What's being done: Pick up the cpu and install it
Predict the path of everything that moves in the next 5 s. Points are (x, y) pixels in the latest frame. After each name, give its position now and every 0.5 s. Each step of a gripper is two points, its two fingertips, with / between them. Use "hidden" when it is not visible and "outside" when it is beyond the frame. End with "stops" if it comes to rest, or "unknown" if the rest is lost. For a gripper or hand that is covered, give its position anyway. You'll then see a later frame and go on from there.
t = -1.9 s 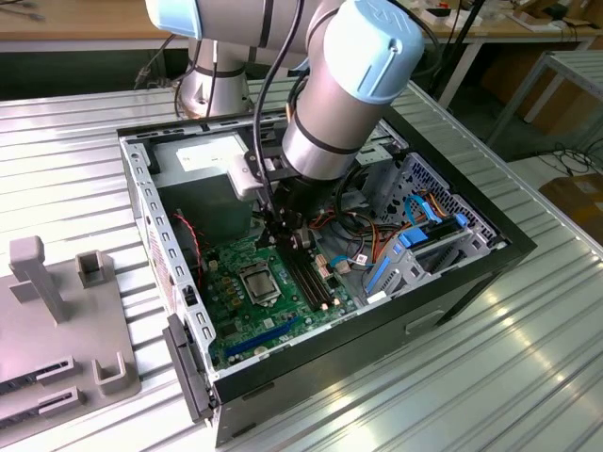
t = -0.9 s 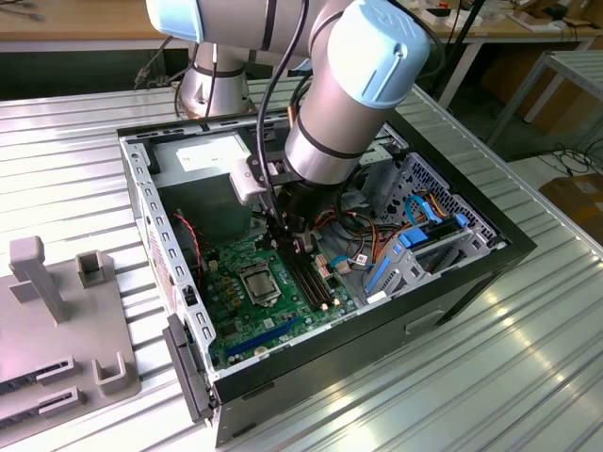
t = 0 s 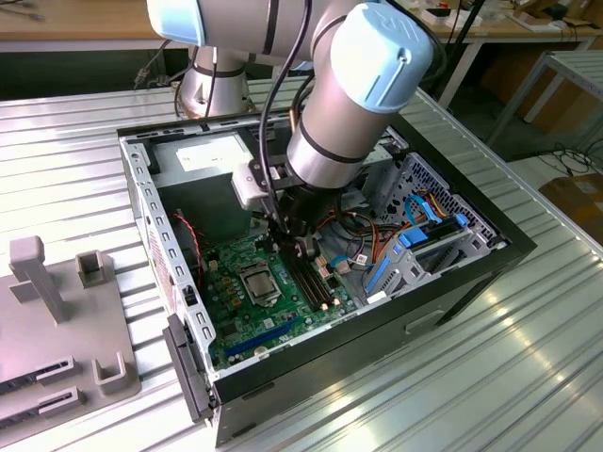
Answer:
gripper: (271, 249)/(271, 250) (272, 252)/(272, 252) (272, 253)/(272, 254) (272, 254)/(273, 255) (273, 255)/(273, 255) (273, 255)/(273, 256) (273, 257)/(273, 257) (274, 259)/(274, 259) (275, 261)/(275, 261) stops

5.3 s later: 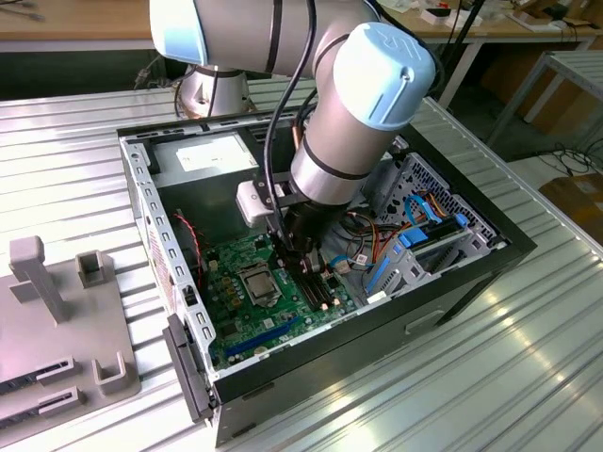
gripper: (276, 265)/(276, 266) (277, 267)/(277, 268) (277, 269)/(277, 270) (278, 272)/(278, 272) (280, 276)/(280, 276) (281, 277)/(281, 277) (281, 277)/(281, 277) (281, 277)/(281, 277) (280, 275)/(280, 276) (279, 273)/(279, 273) (277, 269)/(277, 270)

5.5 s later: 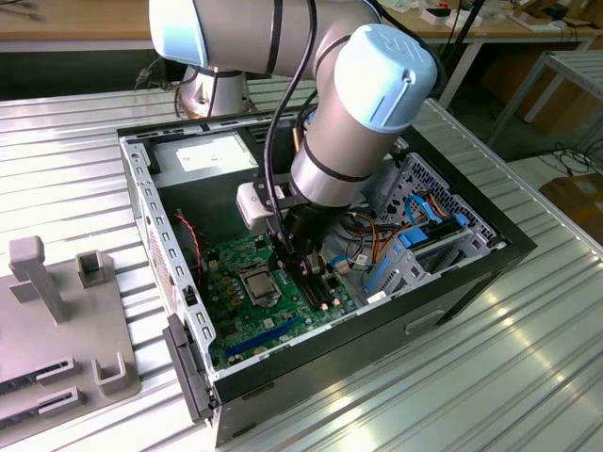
gripper: (275, 266)/(276, 266) (273, 261)/(273, 262) (270, 257)/(270, 257) (268, 255)/(268, 255) (267, 252)/(267, 253) (273, 251)/(273, 251) (274, 252)/(274, 252) stops

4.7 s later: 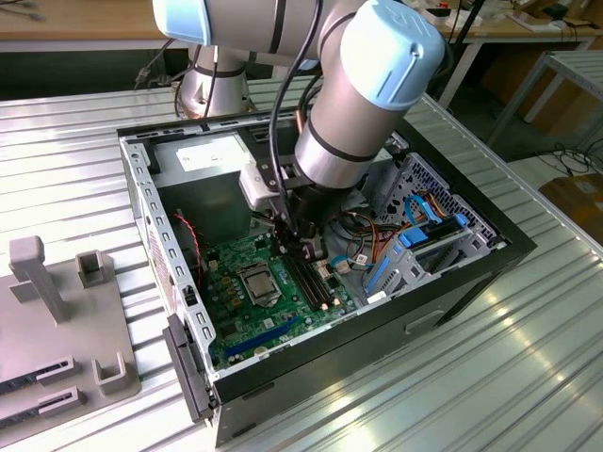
gripper: (278, 252)/(278, 253) (279, 254)/(279, 254) (279, 255)/(280, 256) (281, 258)/(281, 258) (281, 258)/(281, 258) (281, 258)/(281, 258) (281, 258)/(281, 258) (281, 260)/(281, 261) (282, 266)/(283, 266) stops

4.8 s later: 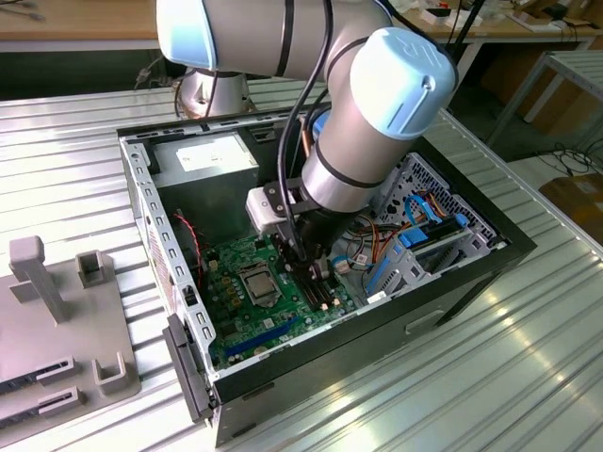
gripper: (283, 269)/(283, 270) (283, 271)/(283, 271) (283, 272)/(283, 272) (284, 273)/(285, 273) (286, 272)/(286, 273) (287, 274)/(287, 275) (285, 276)/(285, 277) (284, 278)/(284, 278) (286, 285)/(286, 286) stops

